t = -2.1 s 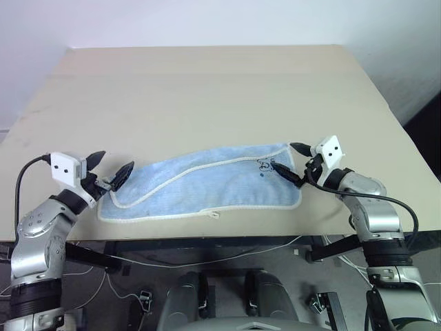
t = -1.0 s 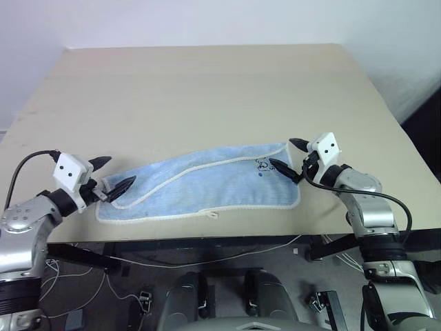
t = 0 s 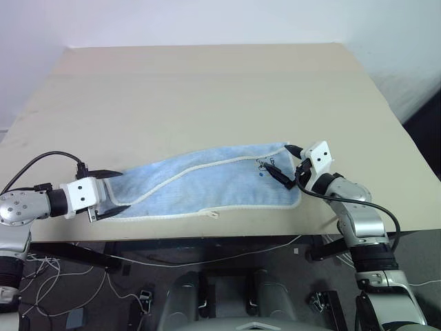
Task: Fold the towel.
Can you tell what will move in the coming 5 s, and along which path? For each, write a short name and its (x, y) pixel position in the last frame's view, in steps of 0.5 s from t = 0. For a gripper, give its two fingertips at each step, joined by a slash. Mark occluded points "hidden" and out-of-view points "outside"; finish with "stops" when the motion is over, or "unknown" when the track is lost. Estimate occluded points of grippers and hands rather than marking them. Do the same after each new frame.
light blue towel: (205, 183) (205, 182) (205, 182) (204, 180) (203, 177) (202, 174) (206, 149) (208, 160) stops
left gripper: (123, 174)/(130, 205) (124, 175)/(129, 195) (126, 176)/(128, 183) (125, 167)/(128, 170) (121, 152)/(124, 156) (117, 138)/(121, 141) (104, 129)/(108, 132) (103, 169)/(107, 173) (106, 165)/(110, 168) (114, 156)/(122, 160) (108, 149)/(127, 157)
right gripper: (285, 146)/(263, 163) (287, 141)/(266, 161) (289, 134)/(269, 158) (291, 133)/(279, 154) (290, 129)/(283, 142) (288, 125)/(287, 130) (307, 116)/(306, 120) (318, 150)/(317, 154) (304, 141)/(303, 146) (292, 130)/(289, 137) (303, 125)/(292, 137)

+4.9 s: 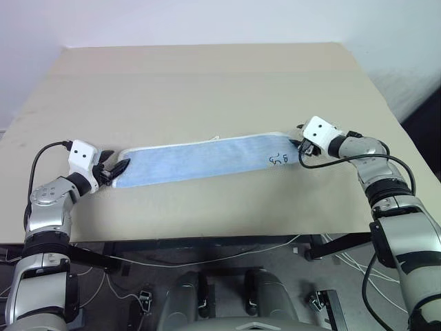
light blue towel: (206, 160) (206, 160) (206, 160) (205, 160) (201, 161) (232, 156) (223, 156) stops
left gripper: (114, 151)/(130, 159) (82, 139)/(113, 150) (126, 136)/(151, 156) (154, 154)/(175, 176) (165, 161)/(185, 183) (170, 164)/(189, 185) (170, 165)/(190, 186) (170, 168)/(189, 188) (165, 171)/(187, 185) (166, 172)/(182, 183) (167, 166)/(173, 181)
right gripper: (296, 126)/(289, 139) (329, 120)/(307, 130) (301, 155)/(302, 161) (288, 143)/(293, 160) (287, 146)/(289, 152) (319, 141)/(321, 146) (271, 136)/(274, 139) (249, 155)/(243, 163) (262, 133)/(254, 142) (261, 127)/(257, 132) (256, 125)/(252, 129)

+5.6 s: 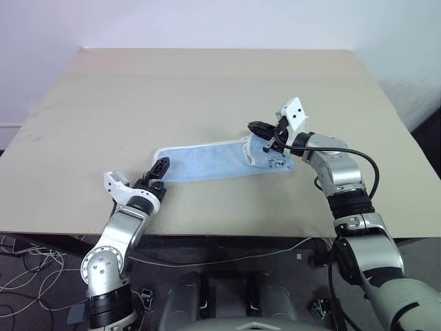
light blue towel: (225, 159) (202, 156) (182, 151) (199, 146) (210, 152) (214, 153) (214, 154) (213, 154) (211, 153) (209, 152) (202, 152)
left gripper: (167, 158)/(163, 179) (136, 153)/(135, 164) (121, 140)/(123, 145) (192, 119)/(195, 122) (232, 144)/(237, 147) (223, 146)/(236, 152) (202, 152)/(208, 155) (184, 154)/(186, 156) (162, 155)/(164, 157) (150, 156)/(152, 158) (151, 158)/(153, 160)
right gripper: (249, 123)/(247, 126) (253, 128)/(252, 130) (258, 131)/(257, 133) (265, 132)/(264, 135) (270, 135)/(269, 137) (264, 136)/(263, 138) (238, 149)/(236, 151) (223, 156)/(222, 158) (229, 156)/(229, 159) (227, 157)/(229, 159) (216, 157)/(218, 160)

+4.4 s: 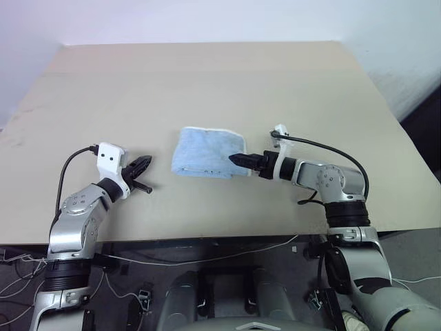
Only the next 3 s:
light blue towel: (210, 152) (203, 152) (198, 152) (255, 133) (344, 123) (345, 129) (342, 129)
left gripper: (150, 155)/(152, 157) (151, 158)/(153, 160) (152, 159)/(154, 161) (156, 160)/(158, 162) (171, 162)/(173, 164) (176, 166)/(178, 168) (173, 160)/(175, 162)
right gripper: (229, 157)/(231, 159) (218, 157)/(220, 160) (211, 156)/(214, 159) (271, 126)/(273, 130) (355, 124)/(358, 131) (351, 128)/(358, 147) (350, 117)/(374, 118)

